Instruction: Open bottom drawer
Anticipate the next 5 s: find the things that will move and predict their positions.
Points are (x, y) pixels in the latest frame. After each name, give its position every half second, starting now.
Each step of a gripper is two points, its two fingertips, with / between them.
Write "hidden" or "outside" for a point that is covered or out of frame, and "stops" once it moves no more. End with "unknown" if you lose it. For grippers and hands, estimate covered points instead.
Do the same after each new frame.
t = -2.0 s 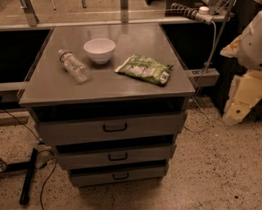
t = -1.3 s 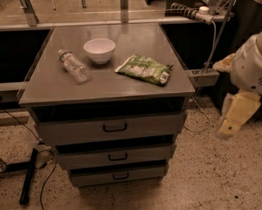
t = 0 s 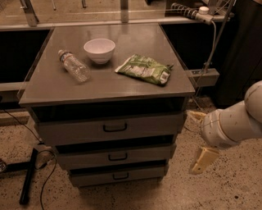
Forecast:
robot gripper with yellow fingers: (187, 112)/(193, 173) (182, 125)/(186, 181) (178, 141)/(179, 192) (170, 152)/(175, 199) (167, 155)/(172, 200) (164, 154)/(170, 196) (162, 154)/(169, 190) (160, 156)/(167, 191) (158, 163)/(165, 199) (156, 168)/(162, 206) (155, 166)/(160, 203)

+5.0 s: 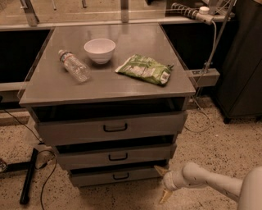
robot gripper with yellow fingers: (155, 166)/(160, 203) (153, 162)/(157, 197) (153, 161)/(154, 192) (153, 161)/(153, 191) (153, 162)/(153, 189) (154, 162)/(153, 189) (154, 162)/(151, 187) (152, 165)/(151, 183) (150, 168)/(150, 180) (150, 169)/(150, 181) (151, 170)/(151, 182)

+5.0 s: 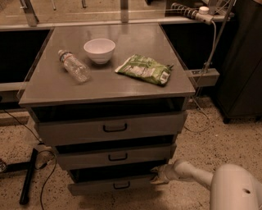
gray drawer with black handle: (119, 179) (118, 180) (118, 180) (118, 181) (118, 183) (118, 184) (118, 185) (118, 185) (118, 185) (118, 187) (118, 188)
robot gripper with yellow fingers: (151, 170)/(151, 182) (151, 169)/(151, 185) (152, 169)/(151, 189) (152, 170)/(152, 191) (152, 177)/(152, 188) (152, 180)/(152, 192) (152, 181)/(153, 193) (152, 181)/(153, 194) (152, 179)/(154, 199) (153, 184)/(154, 198) (153, 187)/(154, 199)

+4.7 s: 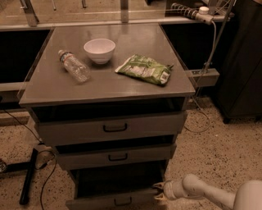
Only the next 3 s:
robot gripper with yellow fingers: (153, 185)/(154, 197) (154, 187)/(155, 199) (154, 189)/(155, 201) (154, 190)/(155, 202) (154, 190)/(154, 202) (154, 189)/(156, 204) (154, 182)/(161, 208)

